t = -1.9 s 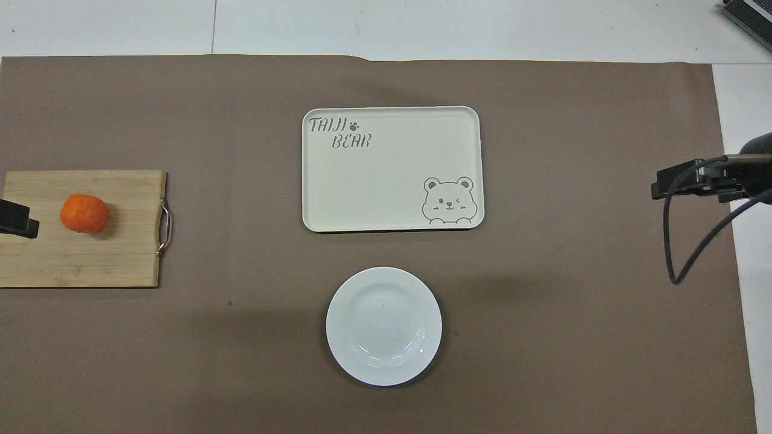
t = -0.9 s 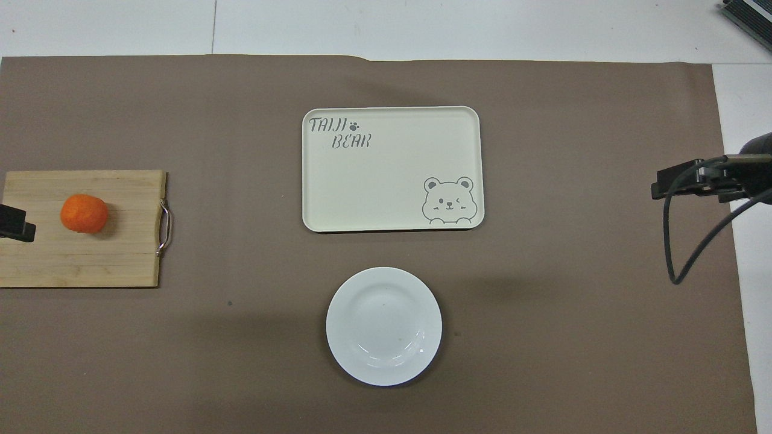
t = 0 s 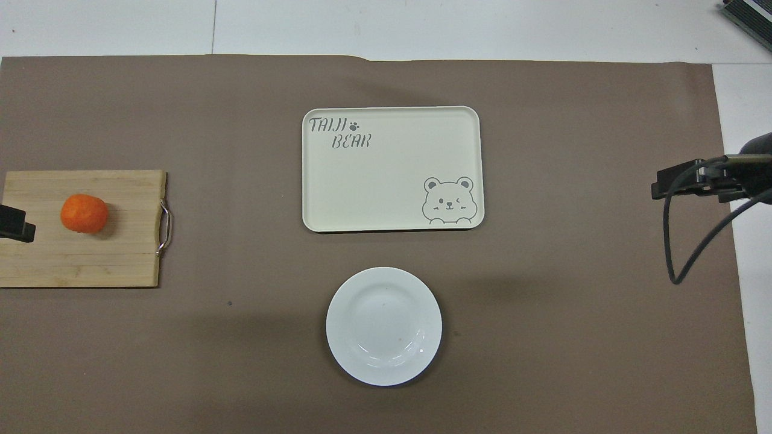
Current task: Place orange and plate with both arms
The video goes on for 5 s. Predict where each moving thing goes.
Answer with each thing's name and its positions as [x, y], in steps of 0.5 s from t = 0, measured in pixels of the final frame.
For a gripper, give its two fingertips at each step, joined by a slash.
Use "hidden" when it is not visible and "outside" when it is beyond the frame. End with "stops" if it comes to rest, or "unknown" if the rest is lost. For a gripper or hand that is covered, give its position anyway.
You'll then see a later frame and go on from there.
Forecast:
robot's left gripper: [24, 232]/outside [25, 233]/outside [28, 233]/outside [36, 230]/outside [39, 225]/outside [49, 214]/outside [66, 208]/[9, 216] [69, 206]/[13, 213] [70, 206]/[14, 212] [69, 206]/[13, 212] [65, 202]/[7, 208]

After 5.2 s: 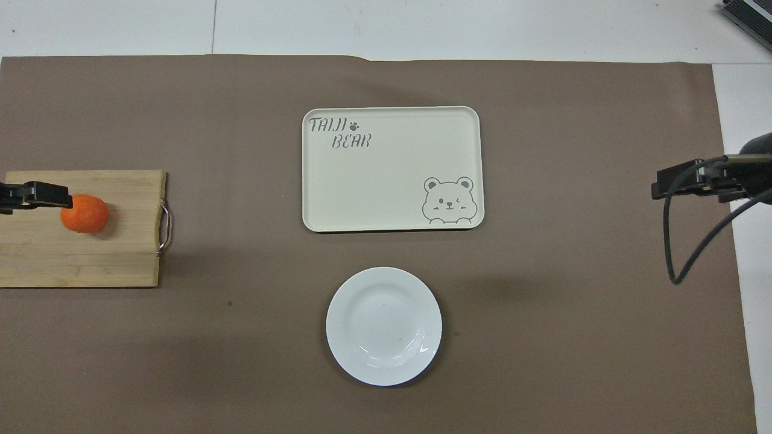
orange: [84, 213] [84, 213] [84, 213] [84, 213] [84, 213] [84, 213] [84, 213] [84, 213] [91, 199] [160, 223] [248, 263]
robot's left gripper: [64, 201]/[7, 206] [61, 200]/[8, 206] [84, 203]/[35, 207] [89, 202]/[41, 207] [98, 208]/[52, 212] [103, 213]/[58, 217] [102, 208]/[56, 212] [101, 207]/[63, 210] [108, 195]/[68, 196] [177, 218]/[133, 217] [269, 255]/[225, 256]

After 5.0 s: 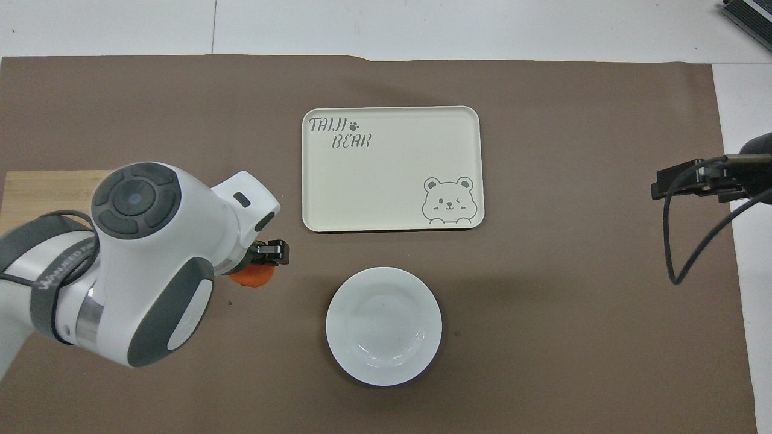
orange: [251, 264] [336, 311] hidden hidden [381, 307] [381, 307] [381, 307] [381, 307] [381, 307] [381, 308] [374, 310]
robot's left gripper: [272, 257]/[227, 257] [355, 300]/[314, 308] [398, 298]/[362, 311] [397, 299]/[361, 313] [396, 297]/[354, 314] [352, 267]/[306, 287] [230, 201]/[176, 216] [104, 180]/[44, 188] [27, 205]/outside [12, 228]/outside [20, 230]/outside
robot's right gripper: [720, 194]/[657, 191] [720, 194]/[657, 191] [720, 194]/[657, 191] [720, 194]/[657, 191] [720, 194]/[657, 192] [644, 217]/[595, 228] [547, 253]/[514, 269] [488, 282]/[462, 293] [447, 295]/[427, 301] [435, 307]/[417, 312] [425, 320]/[421, 320]

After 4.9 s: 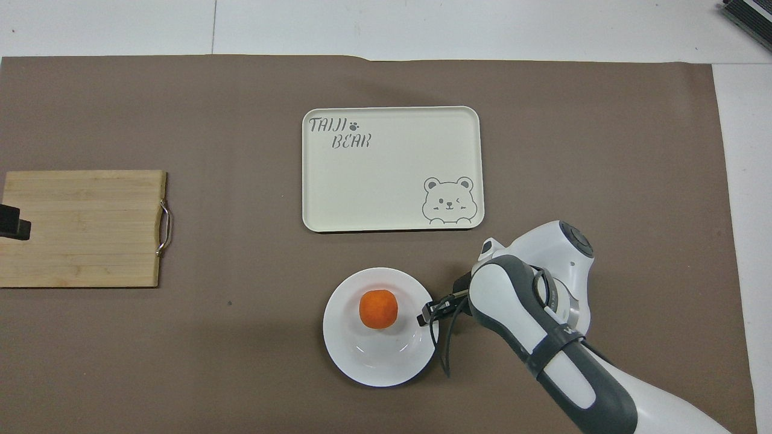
orange: [378, 309] [348, 322] [346, 309] [339, 244] [345, 179] [356, 150] [363, 149] stops
white round plate: [380, 327] [374, 324] [370, 297] [365, 238] [372, 179] [382, 154] stops
robot's right gripper: [427, 319]/[420, 321] [417, 320]/[415, 320] [416, 295]/[413, 295] [410, 245]/[408, 245] [411, 195]/[409, 193] [417, 173]/[415, 172] [439, 176]/[423, 170] [473, 165]/[440, 162] [519, 153]/[480, 159] [570, 153]/[521, 162] [615, 159]/[560, 168]

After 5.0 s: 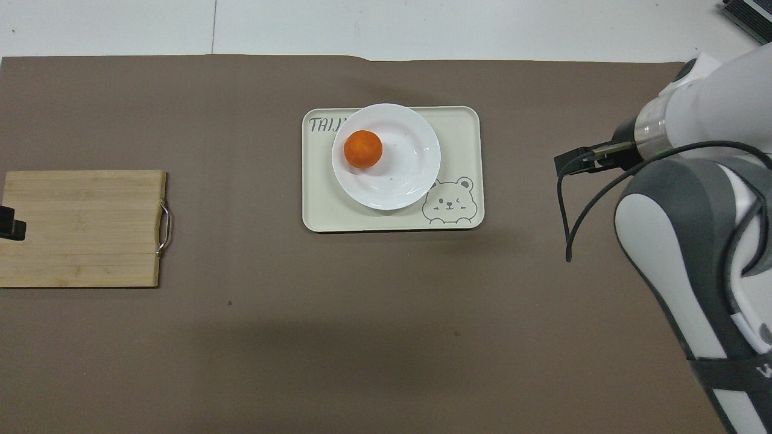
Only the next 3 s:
robot's right gripper: [617, 159]/[562, 169] [642, 177]/[586, 185] [678, 178]/[619, 182] [703, 185]/[641, 189] [712, 185]/[647, 187] [713, 187]/[648, 189] [719, 187]/[653, 189]

